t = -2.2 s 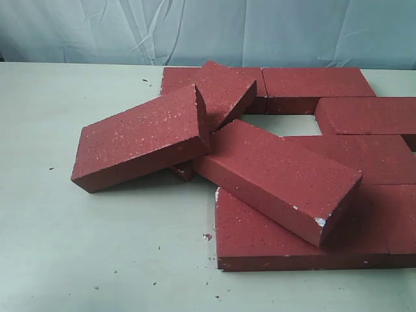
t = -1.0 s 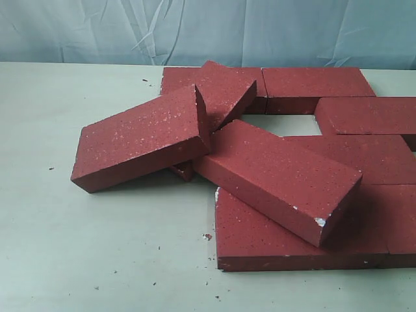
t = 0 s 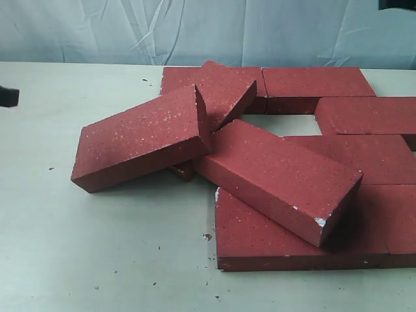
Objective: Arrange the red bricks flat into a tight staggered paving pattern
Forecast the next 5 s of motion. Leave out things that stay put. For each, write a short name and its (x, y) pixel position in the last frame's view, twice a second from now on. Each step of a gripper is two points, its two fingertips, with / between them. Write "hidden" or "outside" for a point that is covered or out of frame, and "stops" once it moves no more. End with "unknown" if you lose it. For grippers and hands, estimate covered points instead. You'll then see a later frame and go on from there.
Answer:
speckled red brick: (142, 139) (142, 139) (143, 139) (110, 128) (78, 152) (75, 176) (75, 181) (75, 181) (71, 183) (54, 195) (51, 197)
red brick: (198, 121) (199, 121) (199, 122) (199, 122) (199, 122) (199, 122) (199, 122) (198, 123) (192, 128) (162, 152) (156, 157)
robot's left gripper: outside (28, 145)/(28, 146) (73, 167)/(73, 167) (57, 142)/(58, 142) (18, 146)/(18, 146) outside (16, 117)/(16, 117) (60, 101)/(60, 101) (66, 102)/(66, 102) (65, 102)/(65, 102) (71, 104)/(71, 104)
robot's right gripper: outside (245, 76)/(245, 76) (217, 105)/(217, 105) (189, 97)/(189, 97) (154, 147)/(154, 147) (155, 165)/(155, 165) (218, 62)/(218, 62) (264, 75)/(264, 75) (235, 86)/(235, 86) (191, 94)/(191, 94) (216, 86)/(216, 86)

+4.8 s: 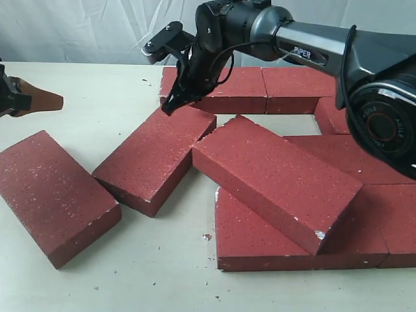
speckled red brick: (51, 197) (51, 197) (51, 197) (51, 197) (44, 200) (32, 204) (24, 206) (21, 207) stops
red brick: (156, 157) (156, 157) (156, 157) (156, 157) (149, 159) (135, 165) (124, 167) (115, 165) stops
robot's left gripper: (65, 102)/(65, 102) (117, 112)/(117, 112) (160, 130)/(160, 130) (139, 117)/(139, 117) (116, 104)/(116, 104) (124, 108)/(124, 108) (137, 118)/(137, 119) (134, 117)/(134, 117) (140, 117)/(140, 117) (174, 126)/(174, 126) (199, 144)/(199, 144)
robot's right gripper: (188, 102)/(188, 102) (271, 69)/(271, 69) (244, 96)/(244, 96) (221, 111)/(221, 111) (196, 125)/(196, 125) (183, 98)/(183, 98) (189, 139)/(189, 139) (153, 130)/(153, 130) (197, 100)/(197, 100) (296, 104)/(296, 104) (390, 242)/(390, 242)

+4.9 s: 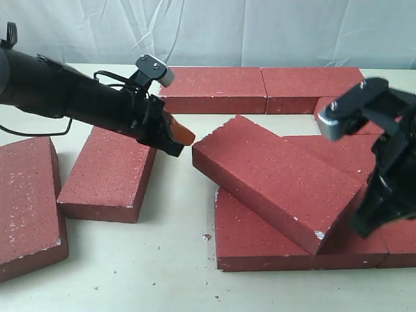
red brick with chipped corner: (277, 181) (284, 181) (259, 161) (234, 140) (214, 125) (213, 131) (212, 137) (211, 140) (211, 139) (209, 131) (208, 125)
robot's left gripper: (195, 141)/(195, 141) (206, 151)/(206, 151) (209, 141)/(210, 141) (163, 130)/(163, 130) (146, 135)/(146, 135) (137, 129)/(137, 129) (119, 116)/(120, 116) (163, 155)/(163, 155) (173, 166)/(173, 167) (174, 152)/(174, 153) (173, 143)/(173, 143)
robot's right gripper: (370, 207)/(370, 207) (358, 260)/(358, 260) (348, 231)/(348, 231) (307, 166)/(307, 166) (283, 136)/(283, 136) (276, 113)/(276, 113) (286, 110)/(286, 110) (240, 164)/(240, 164) (238, 166)/(238, 166) (231, 155)/(231, 155) (245, 145)/(245, 145)

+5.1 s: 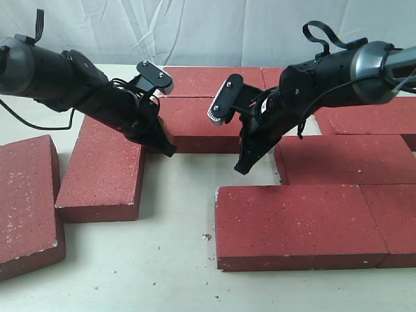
red brick with chipped corner: (207, 124) (207, 124) (207, 124) (215, 127) (217, 129) (219, 127) (220, 126) (219, 125) (219, 124) (223, 124) (224, 124)
robot's left gripper: (172, 142)/(173, 142) (149, 104)/(149, 105) (146, 113)/(146, 113) (146, 113)/(146, 113) (156, 126)/(156, 126) (163, 128)/(163, 128) (164, 119)/(165, 119) (155, 119)/(155, 119) (162, 126)/(162, 126) (172, 124)/(172, 124) (161, 121)/(161, 121)
robot's right gripper: (244, 145)/(244, 145) (236, 115)/(236, 115) (230, 129)/(230, 129) (256, 127)/(256, 127) (256, 116)/(256, 116) (244, 160)/(244, 160) (236, 153)/(236, 153) (233, 140)/(233, 140) (231, 150)/(231, 150) (232, 150)/(232, 150) (232, 147)/(232, 147)

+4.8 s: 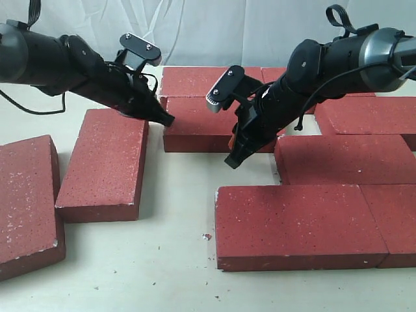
red brick with chipped corner: (224, 124) (224, 124) (240, 124) (255, 124) (263, 124) (271, 124) stops
robot's left gripper: (162, 113)/(162, 113) (163, 125)/(163, 125) (181, 133)/(181, 133) (196, 133)/(196, 133) (206, 134)/(206, 134) (216, 133)/(216, 133) (213, 136)/(213, 136) (171, 101)/(171, 101) (93, 99)/(93, 99) (76, 112)/(77, 112) (81, 109)/(81, 109)
robot's right gripper: (232, 148)/(232, 148) (232, 145)/(232, 145) (232, 142)/(232, 142) (232, 142)/(232, 142) (263, 118)/(263, 118) (289, 111)/(289, 111) (288, 111)/(288, 111) (283, 108)/(283, 108) (219, 111)/(219, 111) (161, 169)/(161, 169) (138, 214)/(138, 214)

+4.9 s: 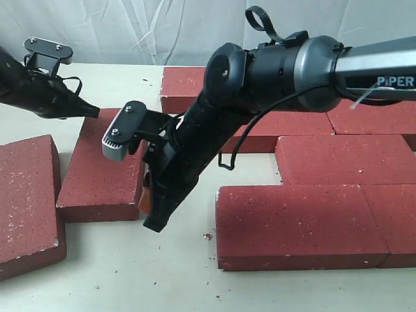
red brick: (105, 164) (105, 163) (110, 158) (127, 145) (135, 138) (137, 142) (140, 149) (145, 156) (150, 160) stops
robot's left gripper: (79, 110)/(79, 110) (78, 95)/(78, 95) (82, 100)/(82, 100) (81, 102)/(81, 102) (89, 93)/(89, 93) (94, 102)/(94, 102) (89, 133)/(90, 133) (85, 146)/(85, 146) (77, 151)/(77, 151) (81, 138)/(82, 138) (92, 149)/(92, 149)
robot's right gripper: (143, 209)/(143, 209) (121, 220)/(121, 220) (126, 212)/(126, 212) (182, 166)/(182, 166) (176, 168)/(176, 168) (174, 172)/(174, 172) (202, 166)/(202, 166) (215, 163)/(215, 163) (224, 155)/(224, 155) (231, 158)/(231, 158) (223, 155)/(223, 155)

